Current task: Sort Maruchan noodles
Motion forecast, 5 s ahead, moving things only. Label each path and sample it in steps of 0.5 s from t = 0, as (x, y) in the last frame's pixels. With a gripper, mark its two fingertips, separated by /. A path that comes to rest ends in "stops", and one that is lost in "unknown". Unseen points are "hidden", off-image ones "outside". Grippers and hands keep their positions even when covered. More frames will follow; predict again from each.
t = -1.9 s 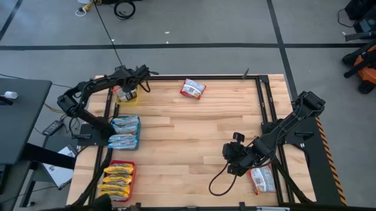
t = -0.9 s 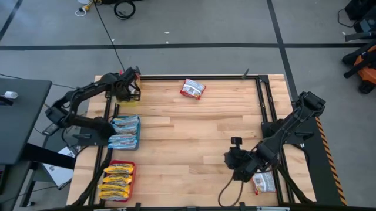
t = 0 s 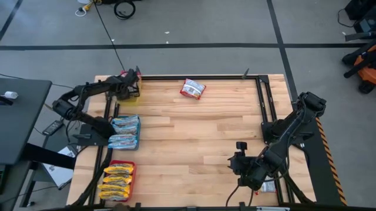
yellow plastic tray: (129, 93) (135, 93) (140, 92) (154, 99) (167, 116) (181, 140) (187, 147) (187, 150) stops
red Maruchan noodle packet: (130, 81) (137, 81) (141, 81) (157, 87) (173, 109) (190, 139) (198, 148) (201, 151) stops
red Maruchan noodle packet: (127, 91) (134, 89) (139, 88) (154, 94) (166, 113) (181, 137) (187, 144) (192, 148) stops
robot's left gripper: (124, 97)/(124, 97) (130, 92)/(130, 92) (135, 93)/(140, 92) (148, 100)/(153, 101) (168, 118)/(170, 122) (174, 144)/(174, 150) (175, 139)/(176, 145) (187, 141)/(186, 146) (192, 142)/(191, 147) (189, 140)/(188, 146) (177, 134)/(177, 140)
robot's right gripper: (228, 166)/(228, 160) (229, 167)/(229, 161) (229, 167)/(229, 161) (226, 163)/(226, 157) (222, 156)/(222, 150) (214, 148)/(214, 142) (215, 148)/(215, 143) (208, 147)/(209, 142) (206, 140)/(206, 135) (209, 132)/(210, 127) (199, 109)/(202, 101)

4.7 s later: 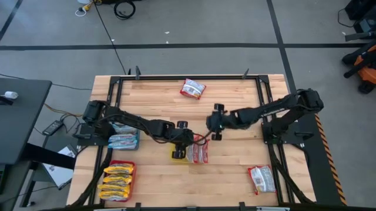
red Maruchan noodle packet: (193, 89) (192, 89) (192, 89) (189, 93) (181, 105) (182, 110) (188, 101) (190, 100) (196, 90) (200, 87) (200, 87)
robot's left gripper: (190, 140)/(189, 145) (176, 136)/(176, 141) (179, 136)/(179, 142) (172, 123)/(174, 128) (168, 118)/(168, 123) (169, 115)/(172, 119) (176, 109)/(176, 110) (171, 107)/(172, 111) (168, 98)/(176, 101) (185, 84)/(192, 87) (191, 89)/(197, 92)
robot's right gripper: (207, 125)/(208, 118) (197, 104)/(200, 96) (198, 95)/(199, 92) (198, 89)/(198, 89) (195, 102)/(195, 102) (198, 115)/(198, 115) (196, 113)/(196, 113) (197, 109)/(197, 109) (207, 101)/(207, 101) stops

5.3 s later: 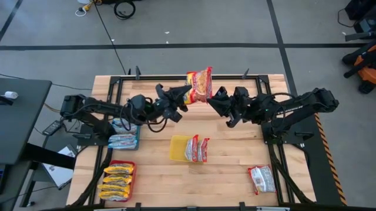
yellow plastic tray: (187, 149) (187, 149) (187, 149) (188, 149) (190, 149) (188, 149) (186, 151) (185, 149) (184, 147) (182, 145) (182, 141)
red Maruchan noodle packet: (203, 150) (203, 150) (203, 150) (204, 150) (206, 150) (203, 150) (201, 148) (200, 147) (199, 147) (197, 145) (197, 140)
red Maruchan noodle packet: (192, 148) (192, 148) (192, 148) (194, 148) (196, 147) (194, 148) (194, 148) (192, 146) (191, 145) (190, 144) (190, 139)
red Maruchan noodle packet: (199, 86) (189, 100) (180, 121) (181, 132) (182, 143) (183, 146) (187, 148) (185, 146) (183, 145) (180, 142) (180, 138)
robot's left gripper: (192, 87)/(192, 87) (184, 87)/(184, 88) (177, 116)/(176, 117) (174, 138)/(174, 138) (180, 143)/(179, 143) (181, 149)/(180, 150) (189, 148)/(186, 149) (187, 141)/(181, 146) (172, 140)/(169, 146) (179, 140)/(178, 146) (176, 133)/(175, 139)
robot's right gripper: (207, 99)/(206, 97) (207, 100)/(208, 93) (211, 105)/(214, 98) (219, 130)/(220, 124) (219, 153)/(219, 147) (205, 153)/(205, 147) (200, 149)/(201, 143) (201, 149)/(201, 143) (202, 149)/(203, 143) (198, 147)/(198, 141) (212, 143)/(213, 137)

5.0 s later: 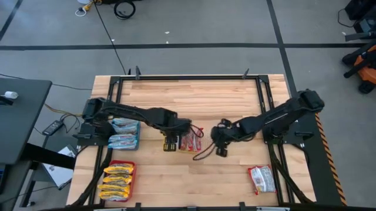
red Maruchan noodle packet: (262, 179) (262, 179) (262, 179) (262, 179) (263, 175) (243, 178) (222, 169) (215, 163) (211, 178) (203, 185) (205, 186)
robot's left gripper: (176, 133)/(175, 139) (179, 154)/(178, 162) (180, 187)/(179, 195) (183, 190)/(182, 198) (182, 188)/(182, 195) (182, 184)/(183, 191) (187, 168)/(190, 174) (212, 171)/(212, 183) (207, 175)/(200, 185) (208, 182)/(197, 195) (206, 185)/(198, 194)
robot's right gripper: (212, 143)/(213, 137) (238, 176)/(238, 169) (266, 194)/(266, 185) (264, 194)/(261, 182) (260, 182)/(259, 177) (242, 175)/(242, 174) (225, 167)/(225, 167) (221, 163)/(221, 163) (214, 182)/(214, 182) (211, 190)/(211, 190) (213, 191)/(213, 191)

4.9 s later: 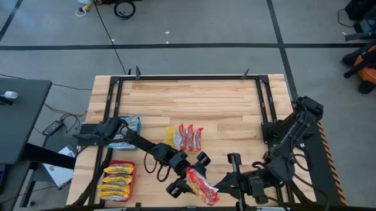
red Maruchan noodle packet: (203, 186) (212, 183) (205, 175) (188, 162) (174, 156) (161, 152) (162, 144) (169, 143) (172, 140) (172, 137) (172, 135)
robot's left gripper: (207, 184)/(196, 195) (209, 187)/(208, 188) (217, 182)/(217, 183) (185, 168)/(185, 169) (166, 148)/(166, 149) (149, 151)/(150, 152) (161, 142)/(162, 143) (168, 138)/(169, 139) (169, 142)/(170, 142) (170, 136)/(173, 139) (170, 126)/(174, 130)
robot's right gripper: (212, 191)/(212, 191) (216, 184)/(216, 176) (236, 169)/(240, 159) (232, 167)/(237, 157) (212, 171)/(214, 162) (209, 169)/(209, 161) (208, 169)/(208, 161) (206, 171)/(206, 164) stops

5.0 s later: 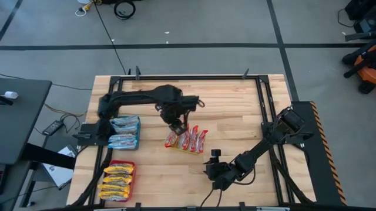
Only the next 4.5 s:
yellow plastic tray: (185, 140) (185, 140) (185, 140) (185, 138) (185, 137) (185, 136) (186, 135) (189, 132) (196, 132) (198, 129)
red Maruchan noodle packet: (201, 141) (201, 141) (201, 141) (200, 140) (200, 138) (200, 137) (200, 138) (201, 139) (207, 139) (208, 138)
red Maruchan noodle packet: (193, 139) (193, 139) (193, 139) (193, 137) (192, 135) (192, 134) (193, 134) (196, 133) (202, 134) (203, 131)
red Maruchan noodle packet: (184, 137) (184, 137) (184, 137) (184, 135) (184, 133) (184, 132) (186, 131) (189, 129) (195, 128) (198, 126)
red Maruchan noodle packet: (172, 135) (172, 134) (172, 134) (173, 132) (174, 129) (175, 128) (177, 126) (181, 121) (188, 121) (191, 117)
robot's left gripper: (170, 126)/(174, 130) (151, 129)/(156, 135) (161, 136)/(163, 141) (178, 133)/(178, 134) (177, 126)/(177, 126) (173, 132)/(173, 132) (175, 127)/(175, 127) (167, 126)/(167, 126) (174, 127)/(174, 127) (175, 129)/(175, 129)
robot's right gripper: (204, 171)/(204, 164) (210, 182)/(209, 174) (209, 185)/(208, 178) (206, 188)/(204, 181) (205, 187)/(204, 180) (206, 187)/(204, 180) (205, 186)/(204, 180) (208, 187)/(206, 181) (201, 160)/(202, 154) (205, 161)/(205, 155)

